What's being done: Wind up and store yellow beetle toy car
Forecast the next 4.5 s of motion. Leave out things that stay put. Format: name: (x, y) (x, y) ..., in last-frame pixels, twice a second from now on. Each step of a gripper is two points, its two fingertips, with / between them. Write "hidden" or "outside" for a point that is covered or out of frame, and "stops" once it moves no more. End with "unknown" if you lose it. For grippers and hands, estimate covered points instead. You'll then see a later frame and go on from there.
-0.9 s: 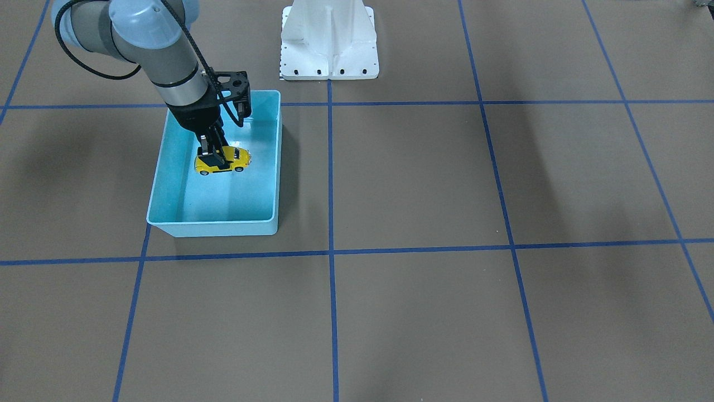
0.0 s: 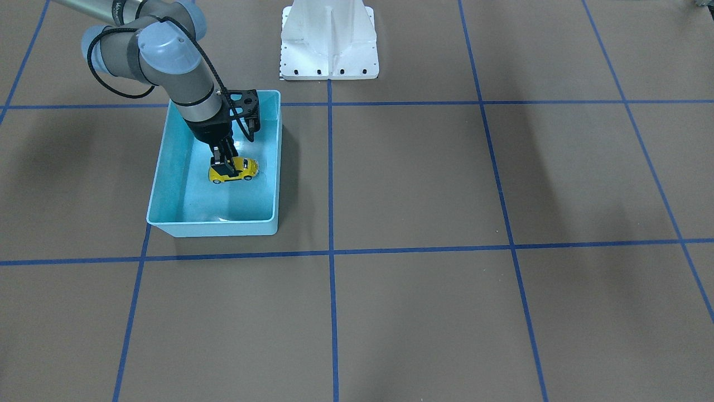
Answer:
robot's right gripper: (238, 155)/(238, 174) (238, 140)/(235, 173) (160, 148)/(121, 185) outside outside stops

